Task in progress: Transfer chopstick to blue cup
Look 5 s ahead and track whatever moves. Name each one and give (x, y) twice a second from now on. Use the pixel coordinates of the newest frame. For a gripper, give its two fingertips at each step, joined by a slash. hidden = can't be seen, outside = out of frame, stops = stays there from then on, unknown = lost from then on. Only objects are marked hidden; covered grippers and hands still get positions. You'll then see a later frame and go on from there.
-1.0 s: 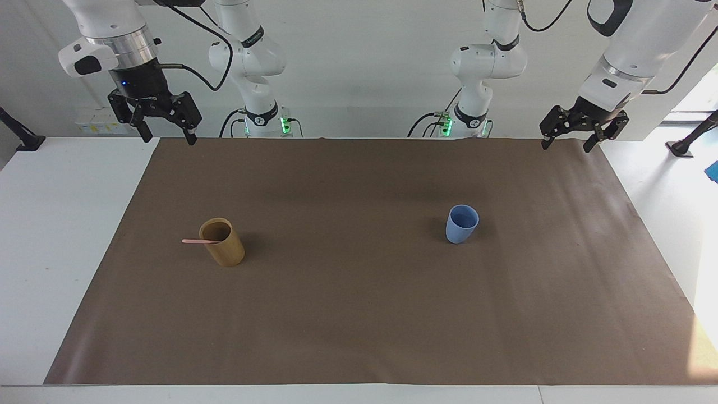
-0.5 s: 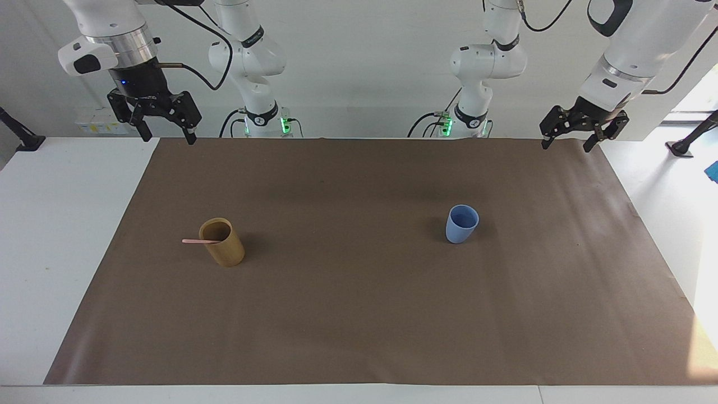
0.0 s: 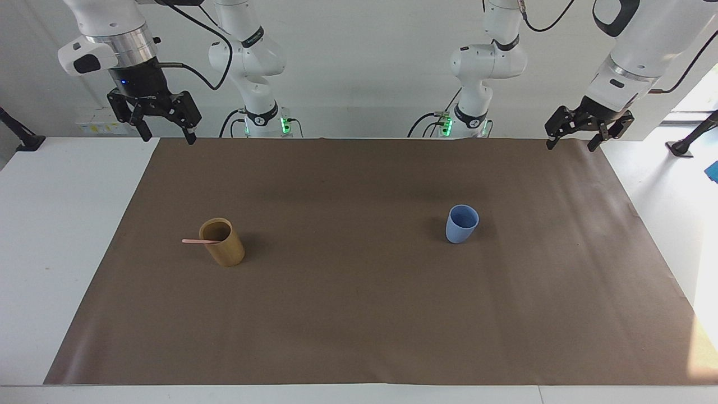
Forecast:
blue cup: (462, 223) (462, 223) (462, 223) (462, 223) (462, 223) (442, 221) (382, 216) (353, 215) (344, 218) stops
pink chopstick: (206, 241) (206, 241) (206, 241) (206, 241) (206, 241) (206, 241) (206, 241) (206, 241) (206, 241) (202, 230) (192, 204)
robot's left gripper: (552, 149)/(590, 149) (506, 185)/(539, 181) (482, 218)/(511, 212) (464, 222)/(490, 216) (474, 222)/(478, 221) (465, 218)/(467, 218) (386, 214)/(388, 214) (361, 214)/(363, 214) (353, 217)/(362, 217) (359, 214)/(392, 211) (441, 203)/(477, 202)
robot's right gripper: (149, 140)/(191, 143) (147, 145)/(189, 148) (144, 156)/(187, 159) (144, 156)/(186, 158) (144, 156)/(186, 159) (142, 164)/(185, 167) (147, 220)/(188, 224) (166, 246)/(203, 249) (184, 242)/(201, 243) (184, 235)/(188, 235) (174, 188)/(178, 188)

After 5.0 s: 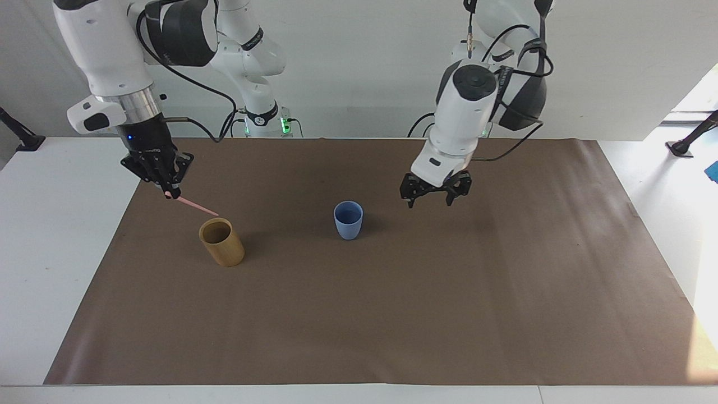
pink chopstick: (192, 204) (236, 199) (294, 194) (324, 192) (351, 199) (348, 212) (349, 223) stops
robot's left gripper: (441, 203)/(477, 202) (512, 192)/(549, 195) (553, 183)/(591, 189) (558, 137)/(599, 144) (555, 127)/(597, 133) stops
robot's right gripper: (174, 188)/(178, 188) (244, 186)/(248, 186) (320, 174)/(324, 173) (342, 175)/(346, 174) (352, 188)/(355, 187) (347, 198)/(350, 197) (337, 203)/(359, 198) (276, 198)/(316, 197) (195, 159)/(235, 166) (169, 128)/(209, 136) (172, 127)/(211, 135)

